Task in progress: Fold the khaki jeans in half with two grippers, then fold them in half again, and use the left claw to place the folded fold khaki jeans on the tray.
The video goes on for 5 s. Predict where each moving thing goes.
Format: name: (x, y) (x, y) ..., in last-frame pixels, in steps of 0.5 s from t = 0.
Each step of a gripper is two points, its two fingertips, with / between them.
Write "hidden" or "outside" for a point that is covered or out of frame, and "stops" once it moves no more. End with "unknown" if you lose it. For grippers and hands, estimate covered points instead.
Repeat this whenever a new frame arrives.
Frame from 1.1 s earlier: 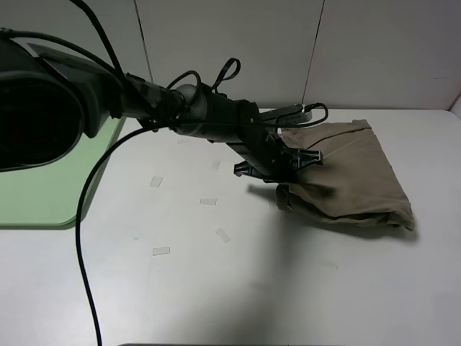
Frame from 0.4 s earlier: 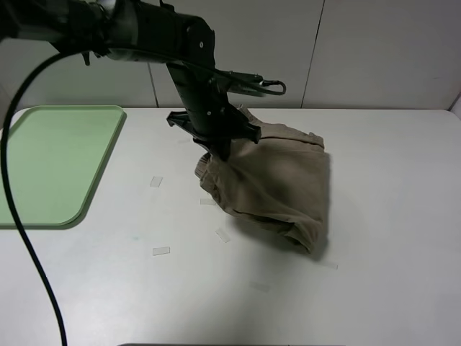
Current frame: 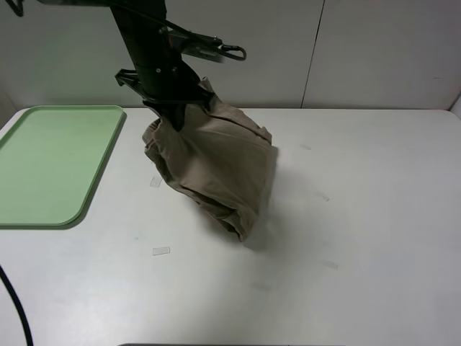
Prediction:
folded khaki jeans: (212, 159) (143, 153) (97, 149) (68, 147) (40, 146) (34, 152) (30, 157) stops
left gripper: (178, 130)/(174, 129) (108, 121)/(104, 120) outside outside outside outside (23, 117)/(0, 136) outside outside outside outside

